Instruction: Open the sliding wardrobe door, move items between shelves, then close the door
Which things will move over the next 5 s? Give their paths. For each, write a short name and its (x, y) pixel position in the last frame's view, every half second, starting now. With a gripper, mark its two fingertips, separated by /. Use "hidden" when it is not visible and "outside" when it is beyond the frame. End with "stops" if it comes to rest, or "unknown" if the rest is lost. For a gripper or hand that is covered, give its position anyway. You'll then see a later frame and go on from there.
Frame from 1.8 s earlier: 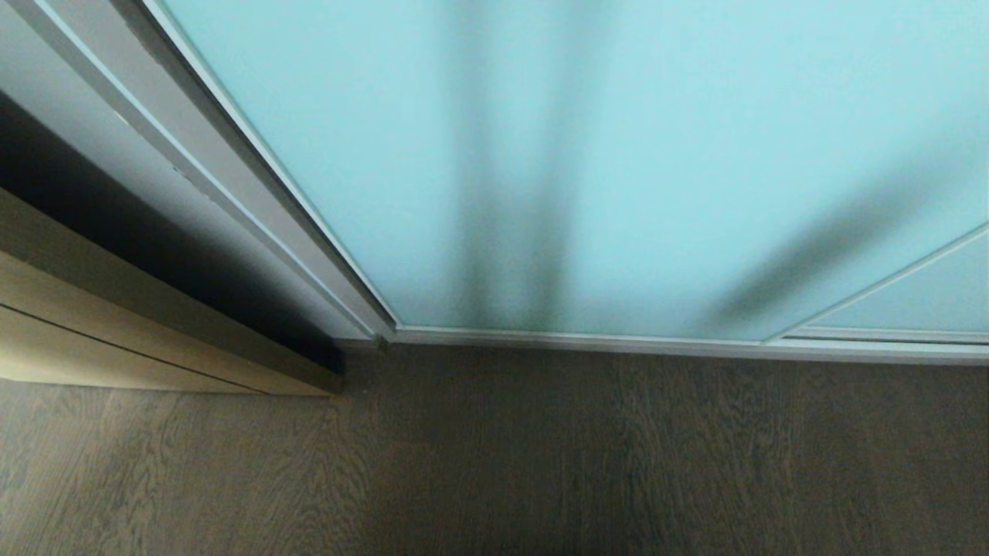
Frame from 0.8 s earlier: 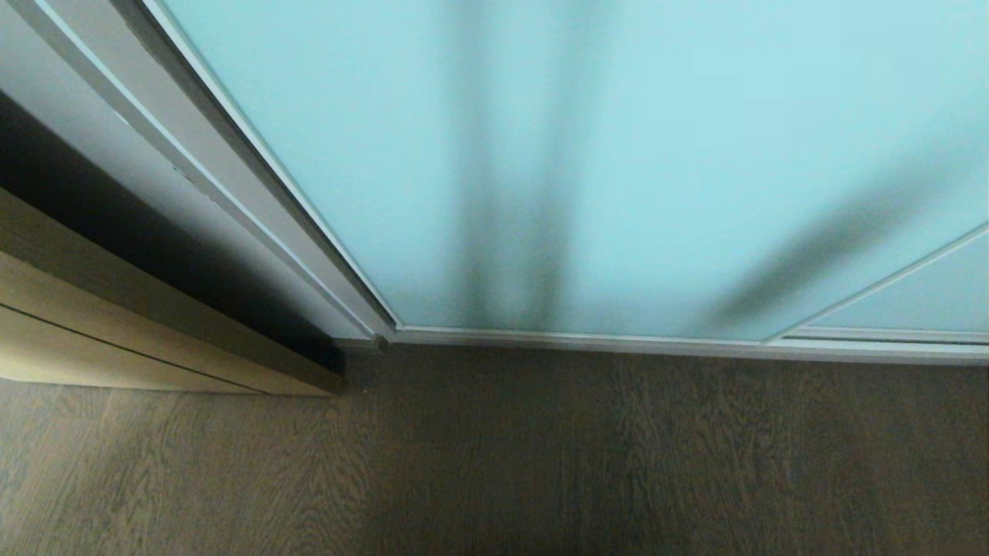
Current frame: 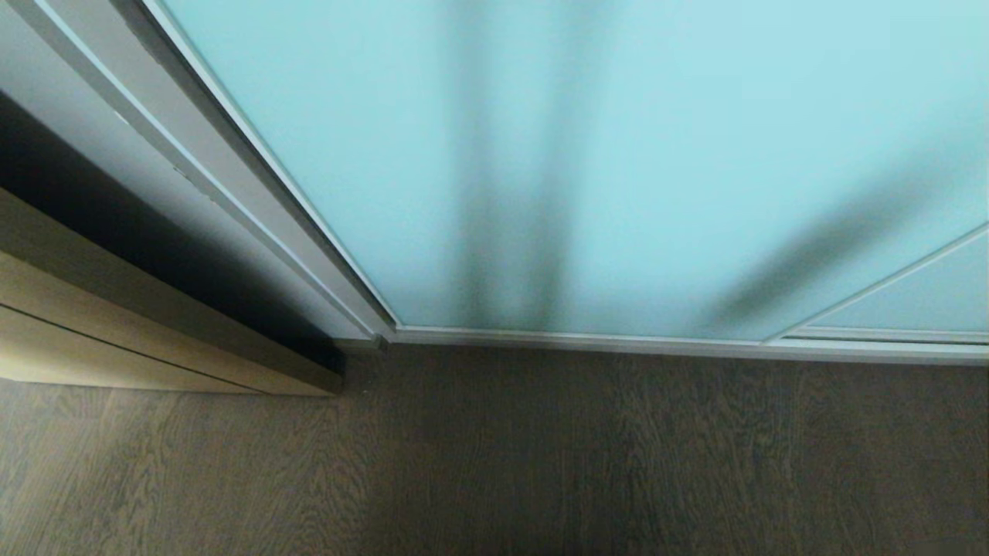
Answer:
robot's left gripper: outside outside outside outside outside outside (37, 88)/(39, 88) (93, 78)/(95, 78) (139, 82)/(141, 82) (160, 74)/(162, 74) (193, 81)/(194, 81)

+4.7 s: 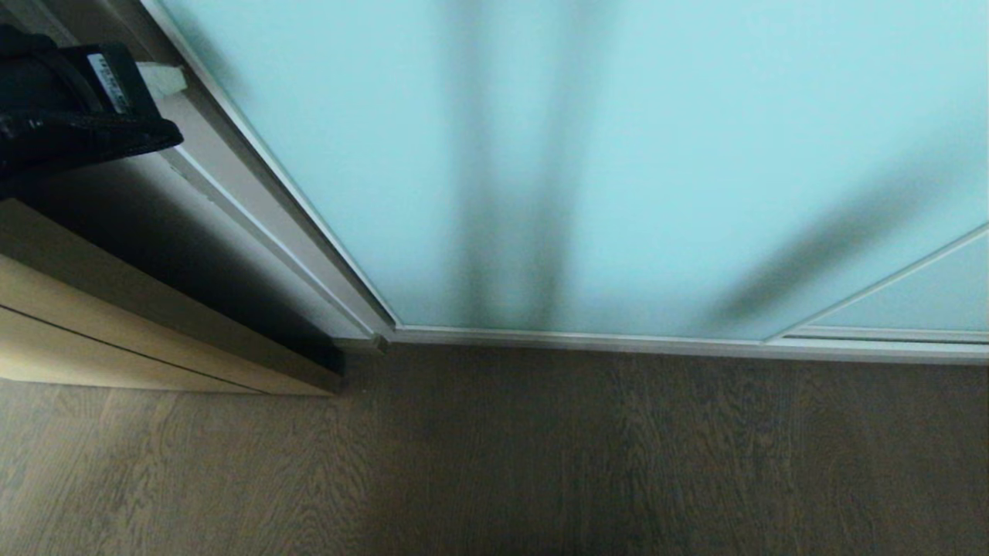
light blue sliding wardrobe door: (603, 158) (612, 158) (640, 161) (696, 165) (752, 169) (795, 186) (835, 207) (872, 228) (886, 249) (899, 266) (906, 278)
robot's left gripper: (171, 73)/(173, 73) (206, 82)/(208, 82) (243, 72)/(245, 72) (352, 73)/(354, 73) (386, 44)/(388, 44) (469, 56)/(470, 56) (586, 89)/(587, 89) (658, 135)/(660, 135) (604, 100)/(606, 100) (377, 71)/(379, 71) (72, 188)/(74, 188)

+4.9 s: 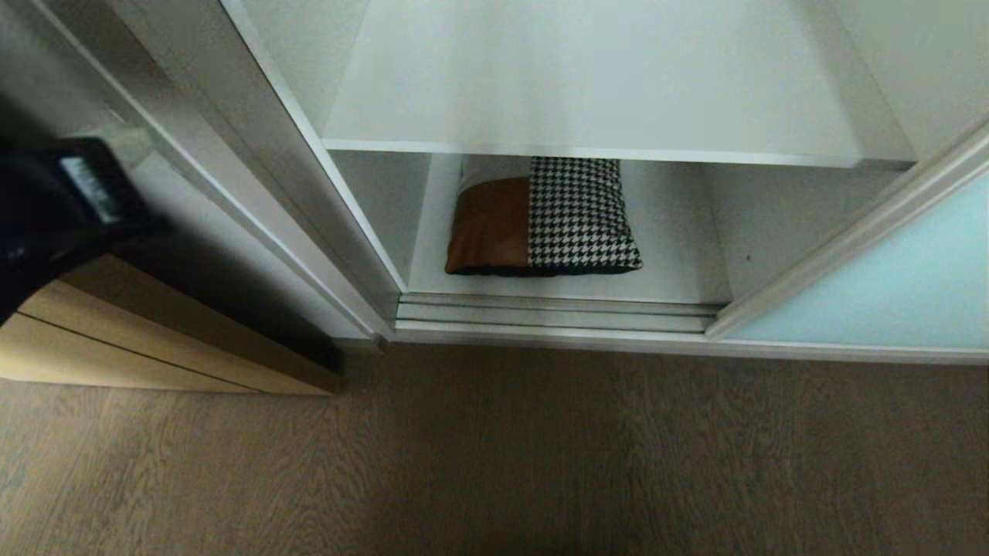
light blue sliding wardrobe door: (904, 275) (910, 285) (914, 291) stops
robot's left gripper: (136, 130)/(139, 130) outside outside outside outside stops

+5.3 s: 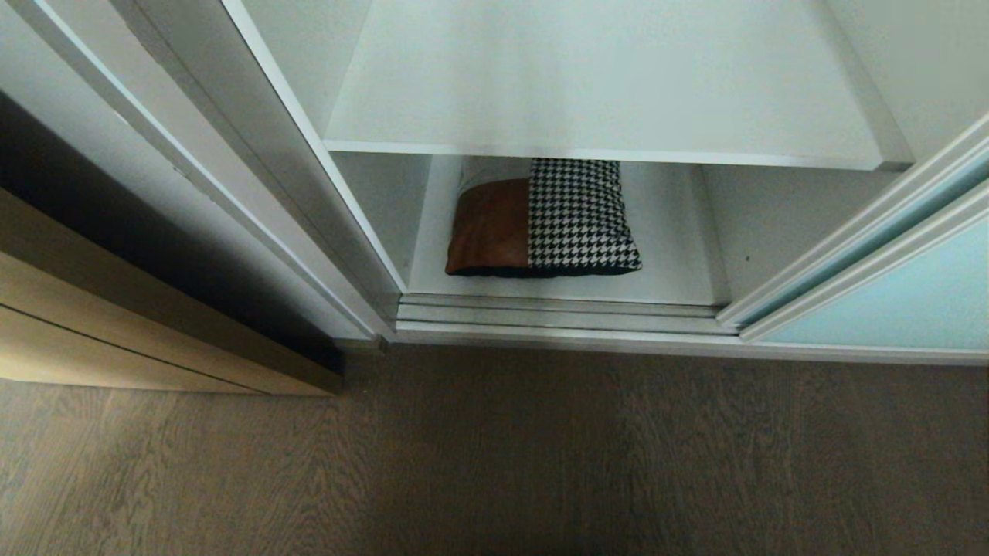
light blue sliding wardrobe door: (915, 292) (915, 292) (918, 331) (919, 357) stops
brown and houndstooth cushion: (542, 207) (542, 207) (544, 234) (546, 252) stops

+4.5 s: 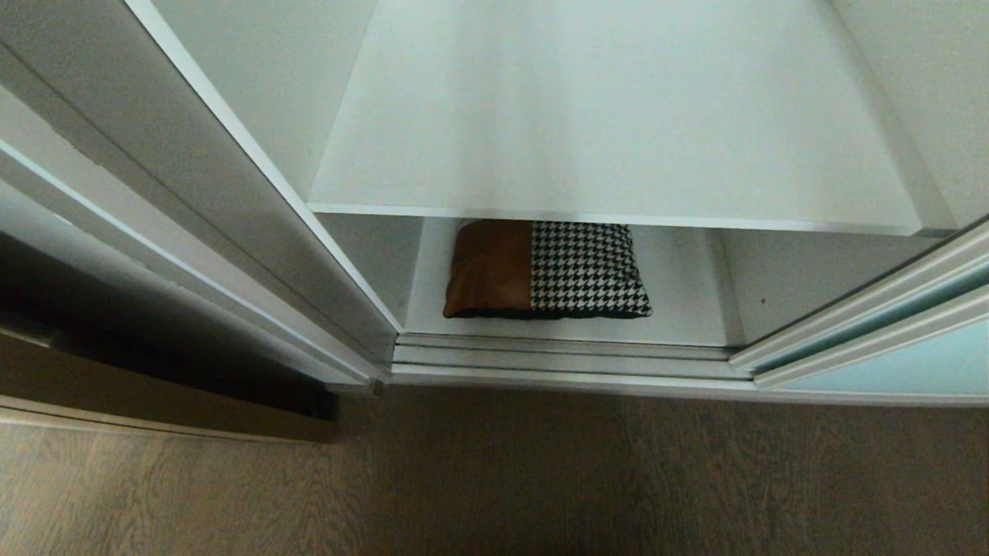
robot's left gripper: outside outside (203, 532)/(204, 532) (331, 450)/(332, 450) (393, 445)/(394, 444) (418, 426)/(419, 426) (416, 390)/(443, 385) (423, 373)/(464, 366) (424, 344)/(470, 344) (426, 347)/(473, 351) (427, 337)/(473, 345)

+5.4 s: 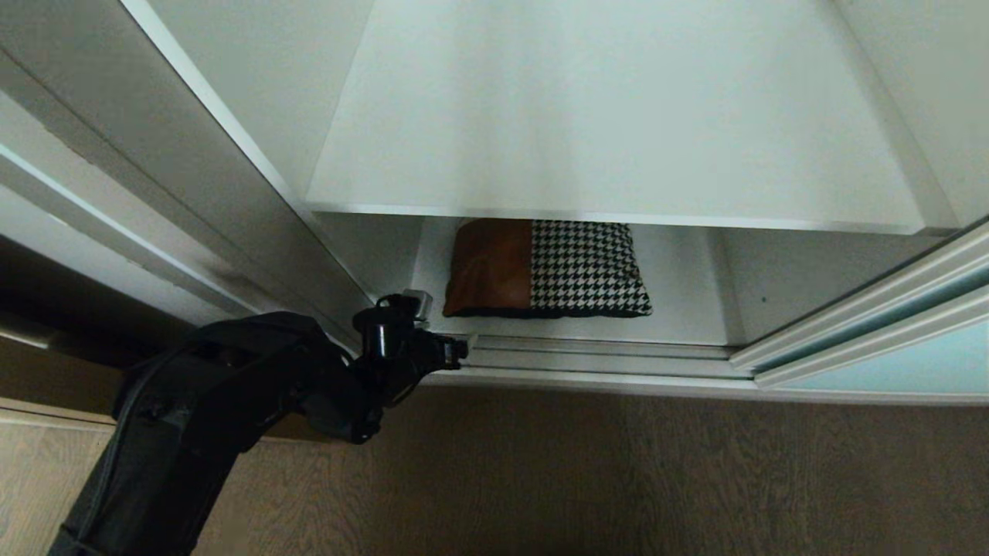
brown and houndstooth cushion: (546, 252) (546, 252) (546, 252) (546, 252) (546, 252) (548, 251) (550, 252) (548, 259) (544, 273) (537, 288) (533, 293)
robot's left gripper: (428, 324)/(474, 334) (434, 323)/(479, 335) (439, 317)/(483, 328) (444, 305)/(488, 316) (448, 312)/(491, 322) (455, 304)/(484, 310) (468, 311)/(468, 312) (465, 335)/(465, 335) (485, 357)/(486, 357) (475, 381)/(476, 381) (459, 383)/(460, 383)

